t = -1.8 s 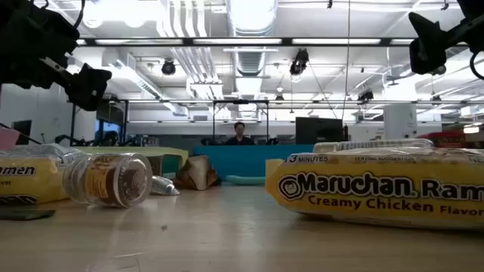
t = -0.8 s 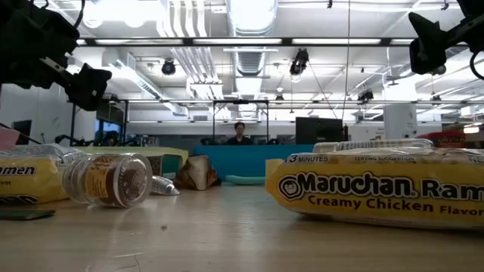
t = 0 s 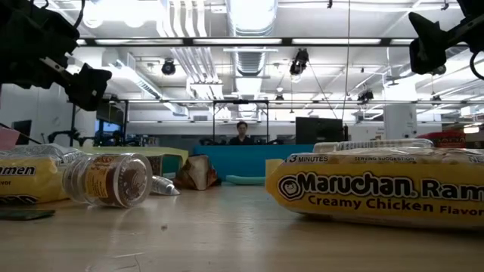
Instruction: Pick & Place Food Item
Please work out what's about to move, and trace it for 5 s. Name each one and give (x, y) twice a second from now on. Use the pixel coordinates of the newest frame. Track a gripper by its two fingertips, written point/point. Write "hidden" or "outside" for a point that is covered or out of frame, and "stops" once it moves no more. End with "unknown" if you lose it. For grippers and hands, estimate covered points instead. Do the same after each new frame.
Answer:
robot's left gripper: (109, 77)/(72, 47) (109, 77)/(72, 47) (115, 70)/(90, 30) (125, 74)/(120, 34) (133, 9)/outside outside (149, 18)/outside (140, 15)/outside (140, 11)/outside stops
robot's right gripper: outside/(411, 16) outside/(411, 16) outside/(411, 16) outside/(411, 16) outside outside outside/(421, 6) outside/(397, 20) outside (358, 0)/(377, 31) (353, 22)/(376, 47)

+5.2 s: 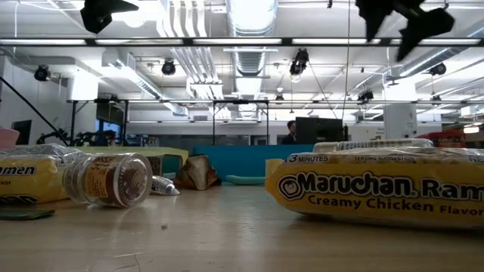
small red-labelled food container: (442, 153) (442, 153) (442, 153) (441, 152) (436, 145) (386, 83) (399, 110) (399, 125) (384, 132) (367, 136) (356, 141)
robot's left gripper: (139, 10)/outside (138, 7)/outside (138, 6)/outside (137, 6)/outside (137, 6)/outside (137, 6)/outside (139, 9)/outside (145, 19)/outside stops
robot's right gripper: (372, 45)/(400, 62) (404, 84)/(442, 82) (417, 130)/(460, 129) (421, 150)/(459, 150) (415, 144)/(441, 145) (378, 80)/(396, 82) (390, 108)/(408, 109) (390, 132)/(408, 131) (382, 131)/(400, 130) (354, 141)/(370, 141) (345, 146)/(361, 145)

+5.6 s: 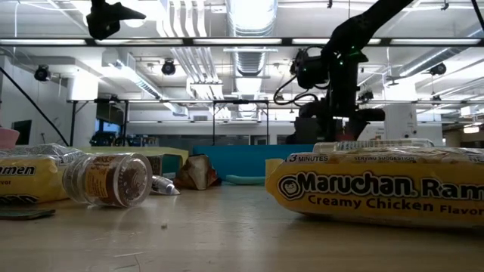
robot's left gripper: (146, 18)/outside (146, 18)/outside (146, 18)/outside (145, 18)/outside (144, 20)/outside (142, 26)/outside stops
robot's right gripper: (331, 151)/(347, 151) (326, 152)/(347, 154) (324, 149)/(350, 151) (342, 100)/(361, 108) (415, 70)/(402, 83) (469, 101)/(433, 115) outside/(449, 146) outside/(457, 175) outside/(482, 174) (479, 169)/(479, 169) (469, 130)/(468, 131)

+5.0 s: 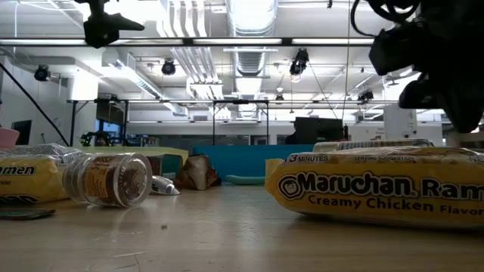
blue and yellow snack packet: hidden hidden hidden hidden hidden hidden (457, 114) (411, 88) (336, 87) (284, 109) (278, 144)
robot's right gripper: (472, 127)/(470, 128) (473, 139)/(472, 154) (448, 178)/(478, 188) (443, 182)/(476, 193) (453, 185)/(461, 188) (453, 148)/(454, 149) (430, 107)/(431, 109) (368, 61)/(369, 62) (309, 40)/(310, 41) (267, 97)/(268, 97) (260, 134)/(260, 134)

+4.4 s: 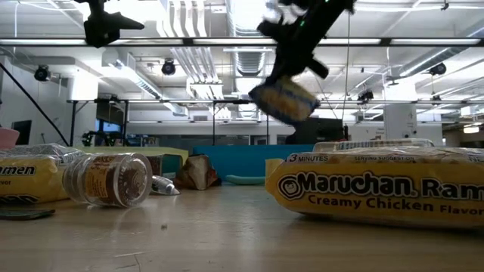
blue and yellow snack packet: (285, 101) (278, 141) (278, 156) hidden hidden hidden hidden hidden hidden hidden hidden
robot's right gripper: (271, 85)/(272, 85) (259, 130)/(260, 130) (264, 151)/(265, 151) (264, 158)/(265, 158) (258, 154)/(271, 158) (263, 137)/(278, 142) (316, 91)/(322, 99) (374, 82)/(373, 96) (369, 130)/(372, 137) (379, 164)/(378, 161) (389, 179)/(388, 176)

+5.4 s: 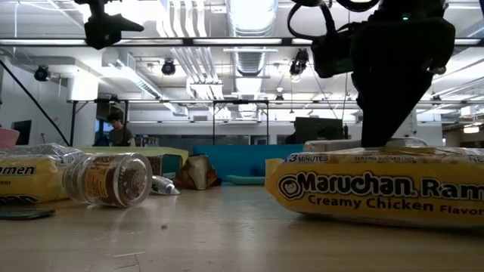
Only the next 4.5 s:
whitish labelled plastic jar: (365, 162) (360, 162) (361, 162) (363, 162) (364, 162) (365, 163) (366, 163) (365, 163) (350, 151) (293, 63)
robot's left gripper: (142, 31)/outside (139, 34)/outside (139, 33)/outside (139, 33)/outside (139, 33)/outside (138, 32)/outside (138, 32)/outside (139, 32)/outside (139, 32)/outside (158, 11)/outside
robot's right gripper: (369, 162)/(369, 162) (365, 156)/(367, 159) (363, 155)/(370, 159) (373, 154)/(382, 161) (373, 151)/(384, 155) (376, 176)/(389, 170) (381, 184)/(382, 174) (386, 189)/(378, 180) (370, 173)/(364, 168) (301, 74)/(313, 87)

